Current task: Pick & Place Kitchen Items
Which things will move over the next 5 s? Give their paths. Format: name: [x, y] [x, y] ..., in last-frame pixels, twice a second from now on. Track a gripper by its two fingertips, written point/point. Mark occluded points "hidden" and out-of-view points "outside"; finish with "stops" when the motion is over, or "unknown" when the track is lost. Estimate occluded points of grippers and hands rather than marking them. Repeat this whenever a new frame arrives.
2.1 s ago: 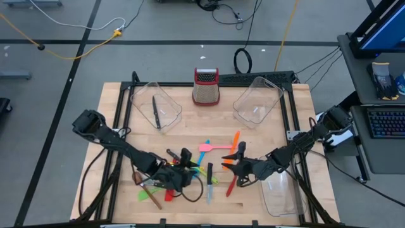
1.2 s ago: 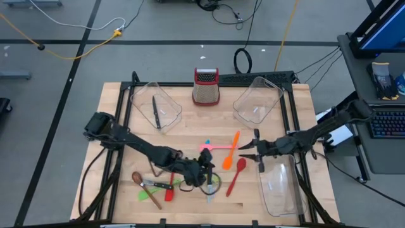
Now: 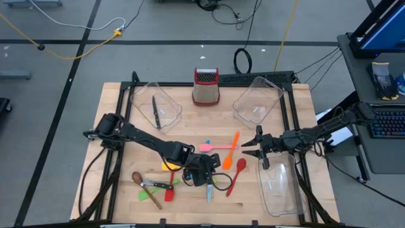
robot's left gripper: [215, 170]/[210, 172] [213, 169]/[208, 171] [213, 170]/[208, 171] [213, 170]/[207, 172] [213, 170]/[207, 172] [214, 169]/[208, 170] [214, 169]/[209, 170] [216, 168]/[210, 168] [215, 167]/[211, 167] [214, 165]/[212, 166] [213, 163]/[212, 163]

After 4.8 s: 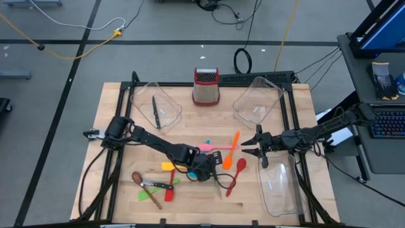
black-handled knife with silver blade: [215, 180] [216, 187] [223, 162] [224, 139] [202, 124] [189, 114] hidden hidden hidden hidden hidden
robot's left gripper: [214, 162]/[212, 162] [213, 171]/[211, 172] [217, 162]/[217, 165] [218, 150]/[219, 152] [199, 134]/[201, 135] [182, 117]/[184, 117] [159, 115]/[161, 114] [152, 120]/[154, 120] [154, 119]/[156, 118] [152, 122]/[154, 121] [155, 118]/[157, 118]
robot's right gripper: [241, 150]/[241, 145] [241, 150]/[241, 145] [241, 150]/[241, 145] [241, 150]/[241, 145] [241, 151]/[241, 145] [244, 159]/[242, 154] stops

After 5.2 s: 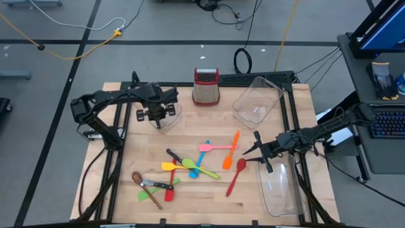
robot's left gripper: [156, 120]/[158, 120] [158, 119]/[161, 119] [157, 119]/[163, 119] [161, 113]/[168, 112] [163, 129]/[169, 129] [166, 132]/[169, 135] [169, 143]/[169, 143] [168, 147]/[168, 147] [167, 143]/[167, 143] stops
robot's right gripper: [244, 160]/[243, 155] [244, 160]/[243, 155] [244, 160]/[243, 155] [244, 160]/[243, 155] [244, 160]/[243, 155] [244, 160]/[242, 155] [242, 153]/[241, 148] [241, 151]/[240, 145] [235, 147]/[234, 142] [239, 142]/[237, 138] [239, 142]/[235, 135]

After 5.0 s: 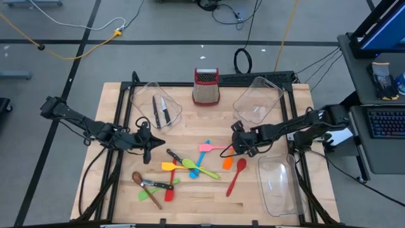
orange silicone spatula: [231, 152] [231, 152] [231, 152] [228, 150] [224, 148] [221, 142] [218, 132] [227, 121] [245, 118] [253, 130] [260, 150]
robot's right gripper: [239, 142]/[235, 135] [236, 140]/[233, 133] [236, 140]/[232, 134] [234, 139]/[232, 135] [233, 137]/[233, 136] [230, 141]/[229, 140] [222, 142]/[222, 141] [235, 134]/[236, 133] [254, 137]/[254, 137] [259, 151]/[260, 151] [266, 176]/[267, 176]

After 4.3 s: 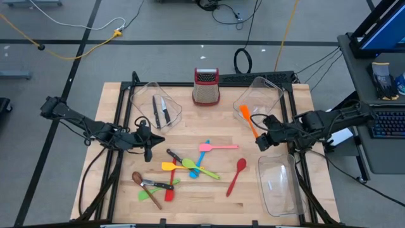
orange silicone spatula: [250, 122] [257, 142] [265, 161] [272, 181] [273, 178] [274, 175] [274, 175] [273, 176] [272, 177] [272, 177] [273, 180]
robot's right gripper: [257, 143]/[258, 143] [264, 166]/[265, 166] [276, 189]/[277, 188] [286, 202]/[286, 201] [287, 197]/[288, 196] [289, 191]/[290, 191] [287, 192]/[288, 192] [287, 194]/[288, 193] [284, 194]/[285, 193] [283, 195]/[285, 194] [289, 202]/[293, 200]

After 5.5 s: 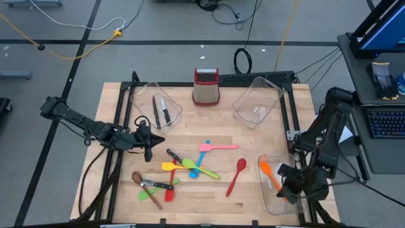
robot's right gripper: [278, 197]/[278, 197] [263, 186]/[263, 186] [247, 173]/[247, 173] [233, 166]/[233, 166] [222, 166]/[222, 166] [212, 172]/[211, 171] [210, 175]/[208, 168] [210, 174]/[208, 165] [209, 174]/[208, 165] [209, 177]/[208, 168] [208, 175]/[208, 169]

